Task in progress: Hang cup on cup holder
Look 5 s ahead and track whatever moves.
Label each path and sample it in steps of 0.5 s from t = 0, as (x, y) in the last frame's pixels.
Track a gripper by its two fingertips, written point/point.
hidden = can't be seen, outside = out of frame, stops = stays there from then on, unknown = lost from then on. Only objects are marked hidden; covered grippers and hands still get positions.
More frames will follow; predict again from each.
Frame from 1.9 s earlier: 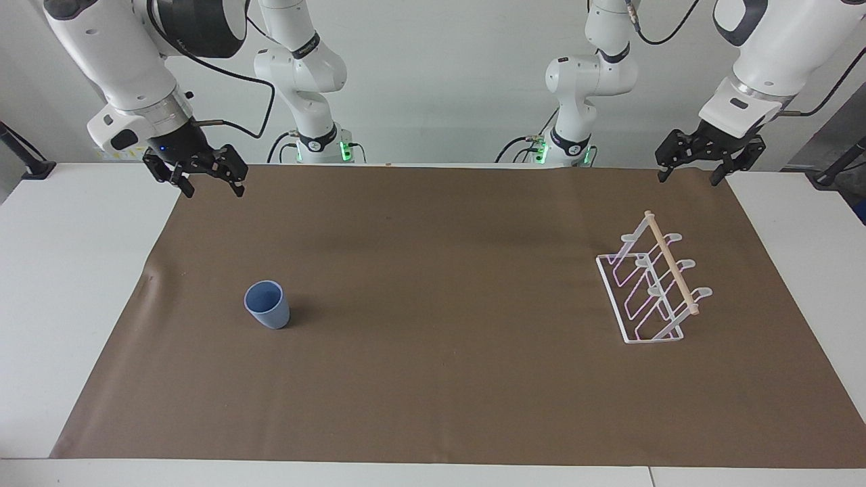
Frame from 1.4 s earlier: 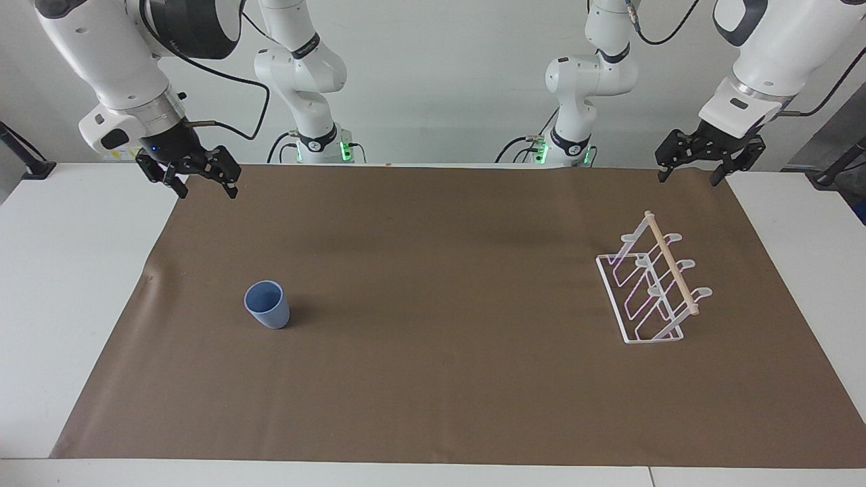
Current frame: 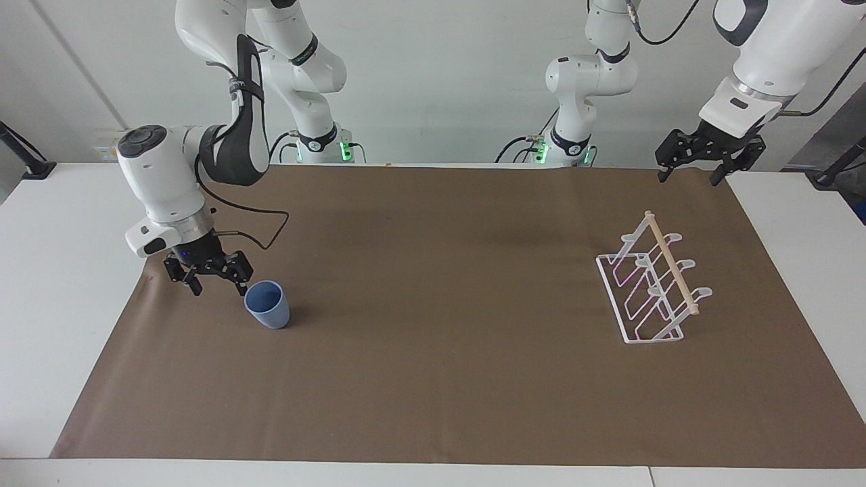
blue cup: (267, 304) (267, 304) (267, 304) (267, 304) (267, 304) (267, 304) (267, 304) (266, 304) (263, 306) (279, 306) (338, 297)
robot's left gripper: (665, 178)/(713, 181) (665, 178)/(713, 181) (665, 178)/(713, 181) (665, 178)/(713, 181) (665, 178)/(713, 181) (665, 178)/(713, 181) (665, 178)/(713, 181) (668, 179)/(716, 181) (669, 179)/(716, 180) (663, 186)/(702, 189) (644, 191)/(665, 189)
robot's right gripper: (201, 294)/(243, 294) (217, 309)/(257, 309) (223, 312)/(261, 312) (223, 302)/(256, 302) (224, 301)/(255, 300) (230, 300)/(261, 301) (236, 301)/(259, 302) (246, 302)/(251, 303) (246, 303)/(248, 303) (260, 303)/(261, 303) (312, 298)/(313, 298)

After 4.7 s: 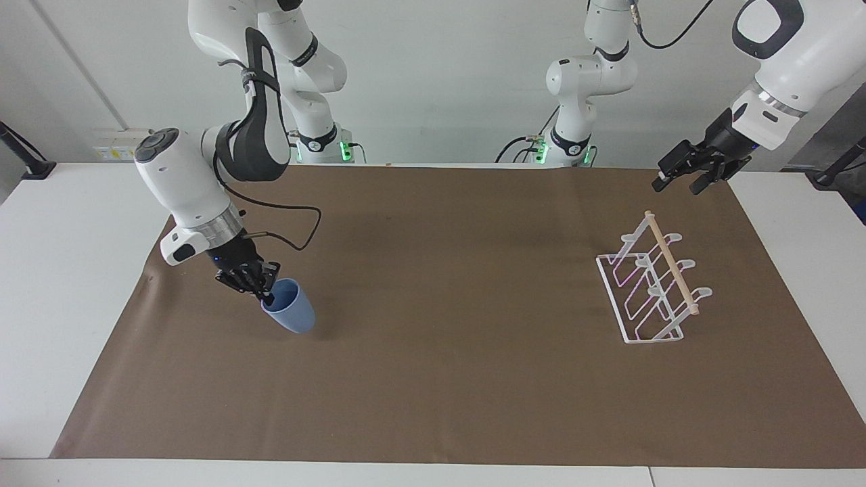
blue cup: (288, 306) (365, 292) (436, 255) (474, 222) (500, 211) (509, 208) stops
robot's left gripper: (658, 188)/(692, 190) (638, 190)/(651, 186) (620, 183)/(613, 173) (584, 195)/(565, 178) (553, 206)/(532, 184) (542, 211)/(520, 187) (538, 215)/(514, 192) (540, 221)/(513, 197) (542, 225)/(515, 201) stops
robot's right gripper: (270, 303)/(272, 303) (342, 292)/(343, 291) (411, 259)/(413, 258) (450, 227)/(451, 226) (476, 215)/(477, 214) (483, 213)/(485, 212) stops

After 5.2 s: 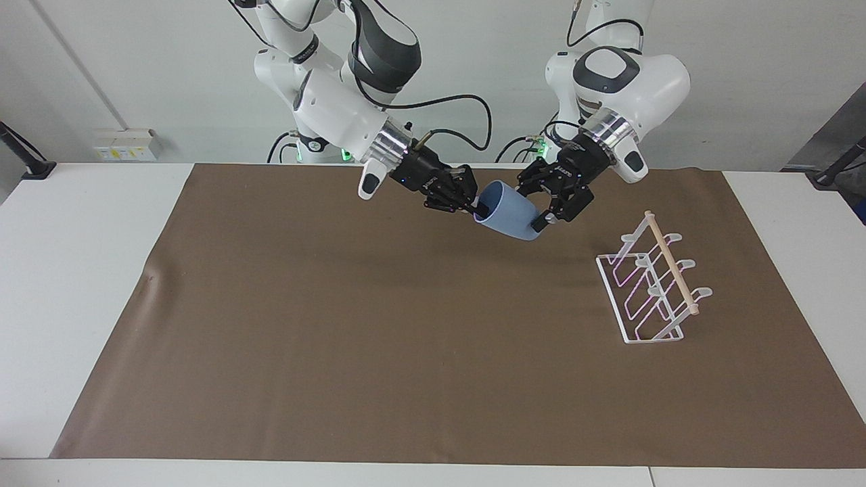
blue cup: (509, 211) (507, 212) (507, 212) (509, 216) (536, 232) (568, 240) (608, 239) (655, 234) (677, 249) (673, 271) (671, 279)
robot's left gripper: (536, 228)/(512, 207) (532, 228)/(512, 211) (533, 229)/(513, 212) (534, 232)/(514, 215) (559, 245)/(541, 230) (584, 255)/(575, 242) (625, 247)/(629, 233) (666, 242)/(676, 223) (686, 256)/(700, 235) (677, 282)/(694, 259) (674, 291)/(693, 269)
robot's right gripper: (485, 214)/(486, 214) (484, 215)/(485, 215) (481, 216)/(489, 212) (473, 218)/(494, 206) (466, 218)/(493, 202) (447, 227)/(474, 211) (382, 255)/(414, 238) (315, 271)/(358, 258) (260, 269)/(311, 257) (219, 254)/(272, 246) (189, 231)/(242, 225)

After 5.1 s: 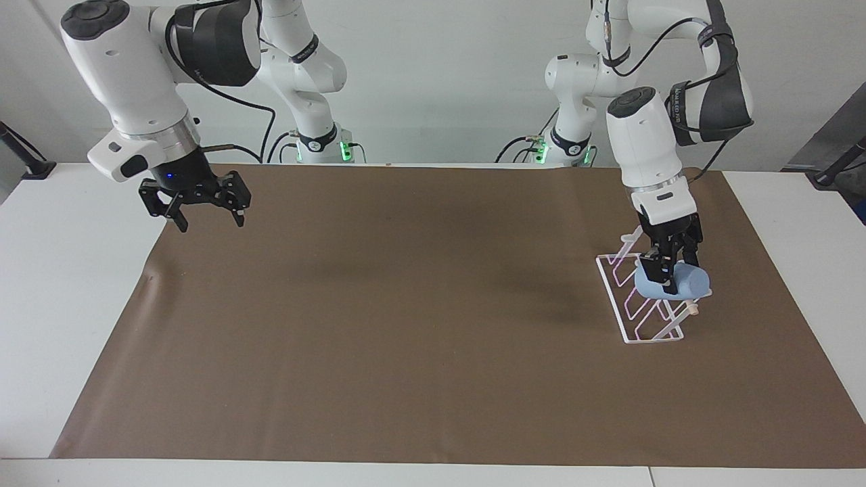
blue cup: (671, 280) (674, 281) (682, 279) (687, 290) (679, 292) (668, 292) (655, 296) (637, 306) stops
robot's left gripper: (675, 292)/(694, 269) (677, 294)/(696, 271) (686, 290)/(705, 267) (691, 301)/(713, 278) (682, 304)/(703, 281) (671, 303)/(692, 281) (664, 300)/(684, 280) (660, 300)/(687, 274) (662, 300)/(690, 276) (671, 296)/(705, 279) (664, 262)/(705, 250)
robot's right gripper: (187, 228)/(239, 223) (188, 218)/(237, 219) (173, 208)/(221, 212) (186, 203)/(235, 205) (186, 202)/(234, 205) (183, 203)/(232, 206) (175, 208)/(224, 211) stops

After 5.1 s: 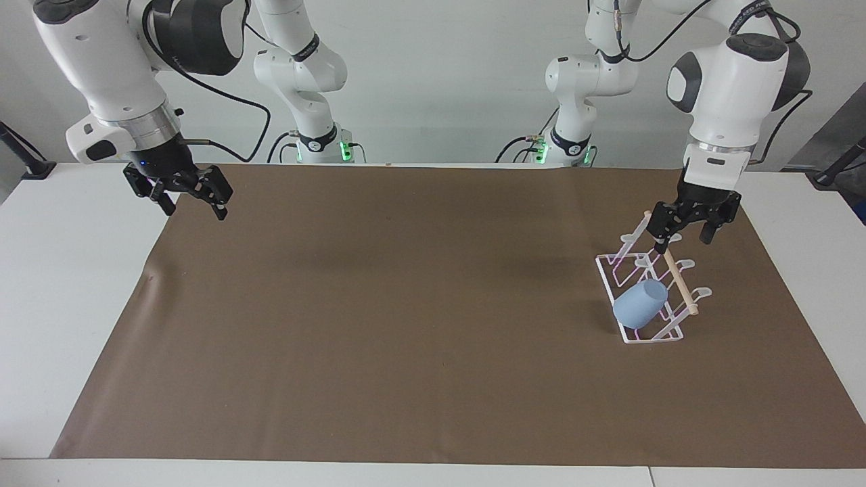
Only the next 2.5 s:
robot's left gripper: (663, 251)/(705, 241) (659, 212)/(706, 208) (655, 197)/(703, 195) (663, 187)/(711, 185) (661, 178)/(709, 179) (660, 178)/(708, 179)

